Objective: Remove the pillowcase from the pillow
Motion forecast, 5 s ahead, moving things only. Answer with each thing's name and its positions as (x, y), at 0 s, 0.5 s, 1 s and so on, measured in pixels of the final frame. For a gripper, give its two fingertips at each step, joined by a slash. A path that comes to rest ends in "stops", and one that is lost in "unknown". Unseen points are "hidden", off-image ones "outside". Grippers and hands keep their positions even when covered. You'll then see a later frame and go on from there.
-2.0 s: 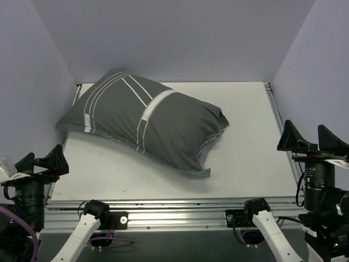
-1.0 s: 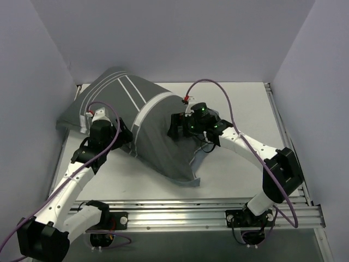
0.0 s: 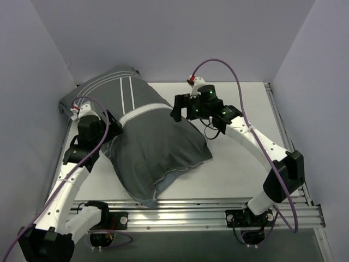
grey and blue pillowcase: (135, 132) (135, 133) (157, 140) (176, 146) (176, 146) (177, 146) (203, 143) (223, 146) (190, 152) (174, 153) (174, 154)
robot's left gripper: (104, 132)/(120, 124) (117, 134)/(133, 128) (143, 131)/(159, 128) (141, 130)/(157, 130) (149, 132)/(165, 132) (150, 132)/(165, 133) (152, 128)/(168, 129) (182, 131)/(197, 136) (118, 137)/(134, 132) (127, 142)/(141, 139) (138, 151)/(152, 148)
robot's right gripper: (170, 116)/(188, 111) (153, 146)/(167, 139) (170, 154)/(187, 149) (220, 128)/(238, 137) (214, 138)/(225, 147) (210, 139)/(217, 145) (220, 128)/(221, 128) (220, 95)/(221, 96) (175, 109)/(185, 109) (205, 111)/(224, 113) (196, 128)/(214, 129)

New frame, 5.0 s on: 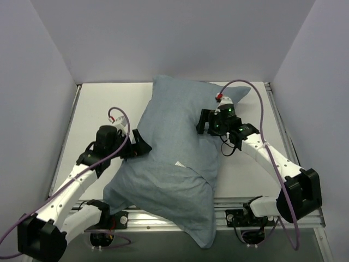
grey and blue pillowcase: (174, 154) (157, 147) (139, 146) (139, 143) (139, 142) (139, 142) (140, 142) (134, 142) stops
white pillow: hidden hidden hidden hidden hidden hidden (137, 138) (131, 138) stops
robot's left gripper: (138, 151)/(152, 149) (151, 172)/(163, 171) (139, 149)/(155, 147) (140, 137)/(157, 137) (149, 124)/(168, 127) (144, 131)/(162, 130) (144, 131)/(162, 130) (162, 126)/(179, 132) (178, 135)/(192, 140) (190, 134)/(198, 137) (179, 129)/(193, 134)
robot's right gripper: (196, 128)/(214, 129) (152, 120)/(168, 114) (175, 123)/(195, 117) (189, 131)/(209, 129) (185, 122)/(205, 121) (219, 133)/(229, 135) (210, 140)/(211, 140) (194, 139)/(195, 139) stops

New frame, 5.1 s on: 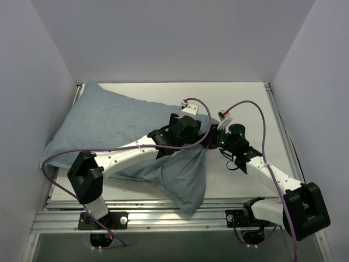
grey and blue pillowcase: (132, 142) (131, 142) (131, 142) (130, 142) (128, 148) (130, 152) (131, 151) stops
white pillow: (129, 138) (128, 138) (127, 138) (127, 139) (124, 144) (124, 148) (125, 146) (124, 145) (124, 145) (125, 145) (127, 146)
robot's left gripper: (178, 128)/(193, 133) (178, 133)/(192, 137) (184, 135)/(184, 135) (175, 139)/(175, 139) (172, 143)/(172, 143) (175, 148)/(175, 148) (176, 132)/(176, 132) (182, 118)/(182, 118) (182, 122)/(182, 122) (180, 118)/(180, 118) (173, 110)/(173, 110)
robot's right gripper: (196, 138)/(197, 138) (197, 138)/(198, 138) (201, 139)/(202, 139) (208, 131)/(209, 131) (206, 123)/(207, 124) (207, 122)/(209, 123) (208, 136)/(210, 136) (206, 134)/(212, 134) (185, 143)/(197, 143) (196, 152)/(199, 152) (210, 152)/(211, 153)

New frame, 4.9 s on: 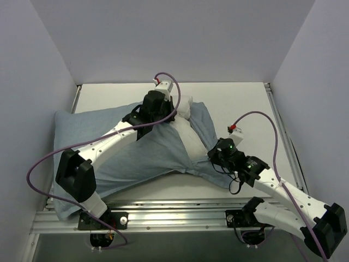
grey and blue pillowcase: (134, 151) (133, 151) (132, 151) (136, 147) (144, 142) (144, 142) (147, 139) (153, 142) (155, 140) (152, 133) (152, 131)
white pillow: (127, 146) (128, 145) (128, 144) (130, 142) (137, 139) (137, 138) (138, 133) (148, 130) (150, 126) (151, 119) (151, 117)
robot's left gripper: (175, 111)/(175, 111) (165, 102)/(165, 102) (168, 99)/(168, 99) (187, 102)/(187, 102) (160, 104)/(175, 104) (126, 142)/(143, 138) (134, 124)/(150, 120) (128, 128)/(143, 126) (140, 168)/(151, 167) (149, 169)/(157, 170) (158, 164)/(158, 164)
robot's right gripper: (209, 153)/(210, 154) (209, 152)/(211, 152) (205, 154)/(206, 154) (197, 156)/(204, 157) (194, 136)/(212, 136) (185, 138)/(198, 137) (183, 148)/(184, 147) (173, 152)/(175, 152) (172, 142)/(173, 141) (174, 124)/(176, 124) (173, 125)/(175, 124)

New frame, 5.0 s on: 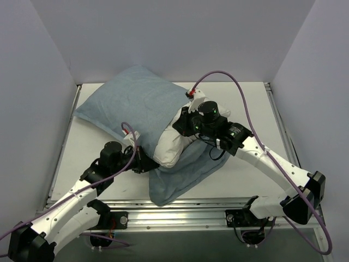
grey and blue pillowcase: (152, 131) (153, 125) (149, 124) (147, 124) (153, 121) (155, 121) (154, 120) (148, 120) (139, 122) (136, 125) (150, 130)
white pillow: (151, 117) (152, 116) (151, 122) (151, 124) (155, 119) (156, 117) (156, 114) (156, 114) (146, 122) (142, 131) (150, 138)
robot's left gripper: (158, 164)/(159, 164) (145, 148)/(145, 148) (135, 157)/(135, 157) (150, 157)/(150, 157) (160, 147)/(160, 147) (160, 148)/(160, 148) (159, 143)/(159, 143) (147, 141)/(153, 140) (134, 152)/(147, 149) (123, 161)/(138, 154) (125, 156)/(142, 150)
robot's right gripper: (173, 125)/(175, 125) (182, 114)/(184, 114) (196, 89)/(197, 88) (176, 154)/(191, 150) (166, 167)/(187, 156) (190, 158)/(193, 157) (178, 140)/(180, 139) (170, 127)/(172, 125) (154, 149)/(159, 145) (165, 116)/(183, 111) (171, 141)/(172, 141)

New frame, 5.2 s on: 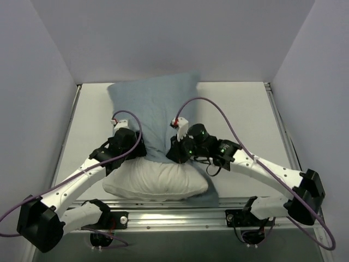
grey and blue pillowcase: (159, 132) (219, 155) (220, 144) (223, 139) (232, 132) (234, 129) (233, 129) (223, 127) (212, 124) (217, 120) (219, 120)
white pillow: (155, 141) (204, 152) (205, 140) (207, 136) (216, 131) (221, 129) (218, 128) (202, 122) (194, 115) (200, 111) (197, 113)
robot's left gripper: (128, 152)/(145, 149) (150, 118)/(166, 116) (137, 140)/(151, 135) (149, 154)/(161, 149) (166, 150)/(167, 149) (168, 146)/(168, 146) (162, 145)/(162, 145) (145, 134)/(145, 134) (154, 119)/(154, 119) (163, 111)/(163, 111) (157, 116)/(157, 116)
robot's right gripper: (165, 158)/(167, 157) (171, 155)/(172, 155) (172, 143)/(174, 143) (175, 143)/(177, 142) (185, 140)/(187, 139) (191, 138)/(206, 135) (188, 146)/(195, 144) (219, 128)/(221, 128) (191, 134)/(208, 132) (191, 150)/(206, 147) (208, 145)/(209, 145)

